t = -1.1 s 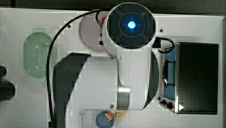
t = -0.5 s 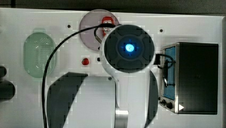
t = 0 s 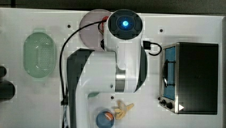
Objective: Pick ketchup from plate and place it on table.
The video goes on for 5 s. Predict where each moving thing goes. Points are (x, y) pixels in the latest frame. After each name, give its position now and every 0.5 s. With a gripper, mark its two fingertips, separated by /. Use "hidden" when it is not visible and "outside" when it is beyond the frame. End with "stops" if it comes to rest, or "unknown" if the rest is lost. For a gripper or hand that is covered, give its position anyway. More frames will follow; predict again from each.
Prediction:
red ketchup bottle: (108, 29) (108, 29) hidden (108, 29) hidden hidden hidden (108, 41) hidden (122, 52) (120, 72)
gripper: (124, 65)/(109, 50) (120, 58)/(106, 47) (118, 48)/(103, 42) (119, 45)/(104, 42) (118, 37)/(103, 35) (114, 35)/(103, 34) (114, 32)/(104, 32) (115, 37)/(103, 36) (123, 40)/(108, 37) (130, 62)/(117, 58) (126, 81)/(116, 77)

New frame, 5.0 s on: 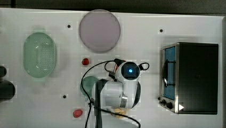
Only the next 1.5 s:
gripper: (126, 80)/(116, 77) (125, 78)/(114, 74) (127, 71)/(113, 66) (128, 68)/(112, 56)

